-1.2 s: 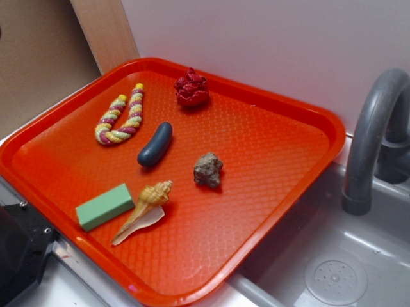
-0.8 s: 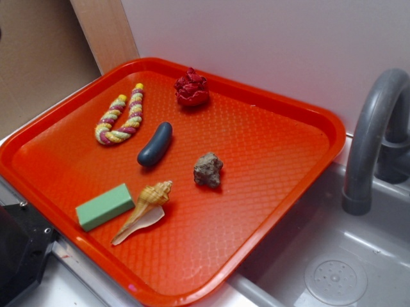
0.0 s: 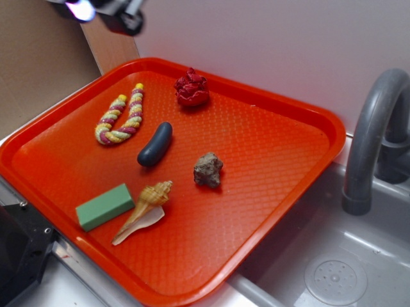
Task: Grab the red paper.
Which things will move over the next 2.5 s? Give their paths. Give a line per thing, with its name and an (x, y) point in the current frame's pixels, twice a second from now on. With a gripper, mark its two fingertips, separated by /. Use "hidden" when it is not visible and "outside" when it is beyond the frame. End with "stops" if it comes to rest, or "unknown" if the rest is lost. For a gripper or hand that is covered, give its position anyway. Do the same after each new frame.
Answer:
crumpled red paper: (192, 88) (192, 88) hidden hidden hidden (114, 31)
robot's right gripper: (91, 14)/(128, 22) (166, 59)/(200, 76) (190, 83)/(218, 98) (191, 90)/(207, 98) (146, 69)/(160, 74) (95, 18)/(109, 23)

